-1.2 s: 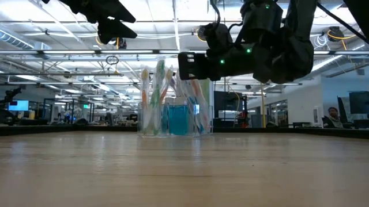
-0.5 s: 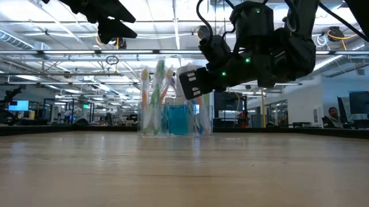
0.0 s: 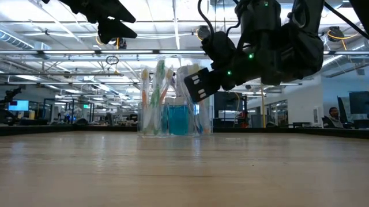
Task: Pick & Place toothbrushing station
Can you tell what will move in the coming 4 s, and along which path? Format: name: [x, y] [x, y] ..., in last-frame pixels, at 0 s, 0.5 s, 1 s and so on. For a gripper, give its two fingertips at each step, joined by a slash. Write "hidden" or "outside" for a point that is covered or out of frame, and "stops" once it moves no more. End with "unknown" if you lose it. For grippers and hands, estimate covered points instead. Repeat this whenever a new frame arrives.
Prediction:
robot's left gripper: [137, 37]/[135, 22] [132, 28]/[129, 14] [120, 6]/outside outside [91, 9]/[79, 1] [81, 20]/[65, 12] [89, 36]/[75, 30] [89, 45]/[74, 38] [90, 45]/[76, 39]
robot's right gripper: [202, 84]/[209, 80] [203, 45]/[214, 39] [217, 8]/[218, 8] outside outside [331, 2]/[331, 2] [324, 20]/[324, 20] [323, 27]/[323, 27] [323, 28]/[323, 28]

